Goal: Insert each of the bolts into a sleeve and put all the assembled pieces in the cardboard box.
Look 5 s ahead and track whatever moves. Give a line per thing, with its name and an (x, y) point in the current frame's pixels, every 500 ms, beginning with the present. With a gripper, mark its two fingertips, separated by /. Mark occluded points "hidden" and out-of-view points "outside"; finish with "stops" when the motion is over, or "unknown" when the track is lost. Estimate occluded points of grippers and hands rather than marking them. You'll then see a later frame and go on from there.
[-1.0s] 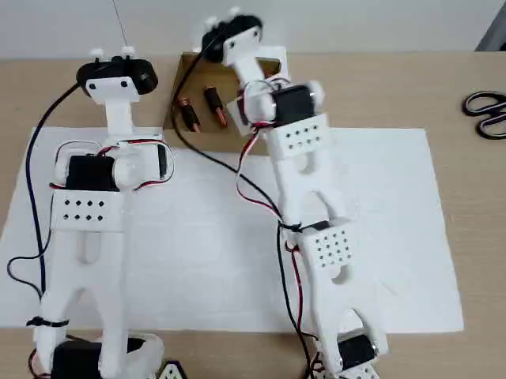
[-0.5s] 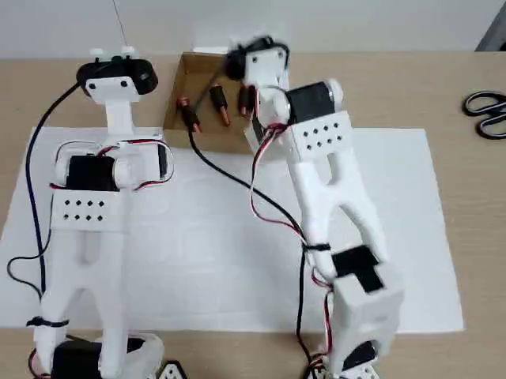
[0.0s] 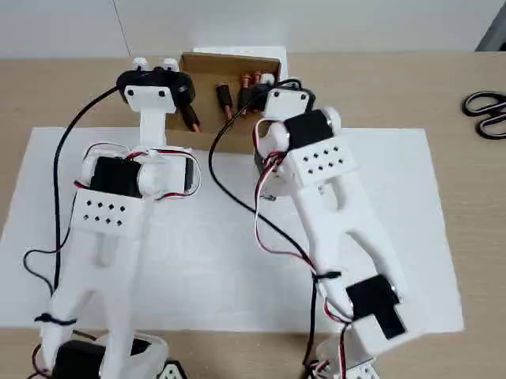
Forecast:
left gripper: (173, 160)/(165, 159) (156, 157)/(148, 158) (166, 175)/(159, 175) (165, 187)/(159, 187) (149, 192)/(142, 192) (142, 194)/(136, 193) stops
right gripper: (266, 158)/(274, 155) (259, 181)/(267, 178) (298, 195)/(305, 194) (324, 210)/(330, 210) (331, 225)/(337, 225) (339, 230)/(344, 231) (343, 230)/(349, 231) stops

